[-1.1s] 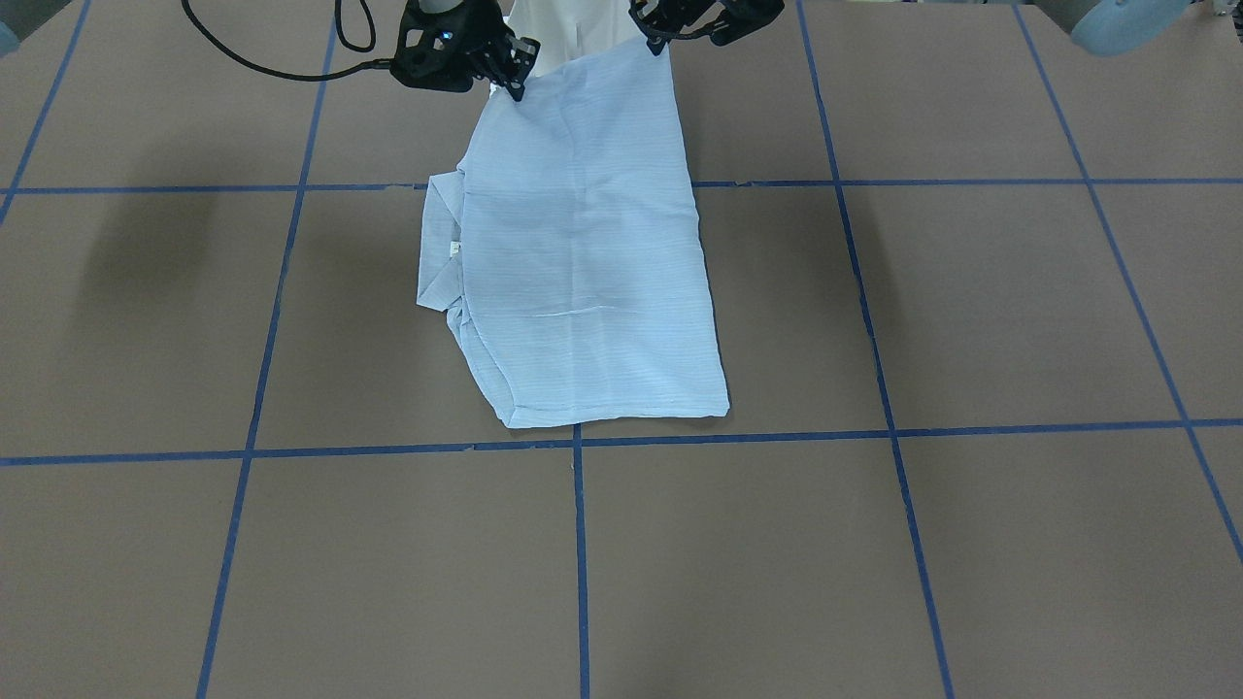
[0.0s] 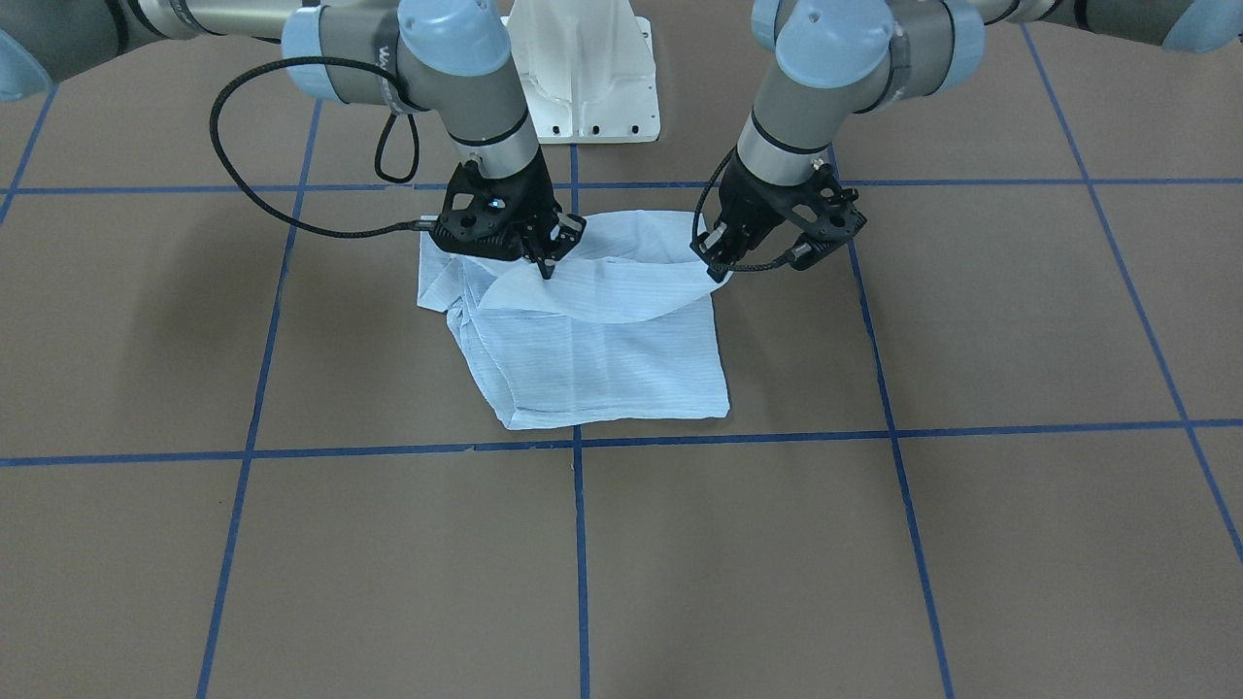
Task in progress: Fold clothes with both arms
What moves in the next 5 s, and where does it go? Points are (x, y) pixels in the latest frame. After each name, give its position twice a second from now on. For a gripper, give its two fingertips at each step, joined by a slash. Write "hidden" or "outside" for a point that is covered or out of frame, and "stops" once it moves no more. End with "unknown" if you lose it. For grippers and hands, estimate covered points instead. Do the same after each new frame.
robot's left gripper: (718, 284)/(717, 284) (713, 331)/(712, 331) (714, 353)/(713, 353) (713, 354)/(712, 355) (765, 363)/(730, 386) (828, 352)/(770, 377) (974, 354)/(904, 365) (1171, 334)/(1088, 334) outside outside outside
robot's right gripper: (547, 282)/(547, 282) (532, 342)/(531, 342) (529, 370)/(528, 370) (545, 378)/(544, 378) (527, 422)/(492, 416) (466, 430)/(393, 426) (249, 418)/(154, 433) (48, 390)/outside outside outside outside

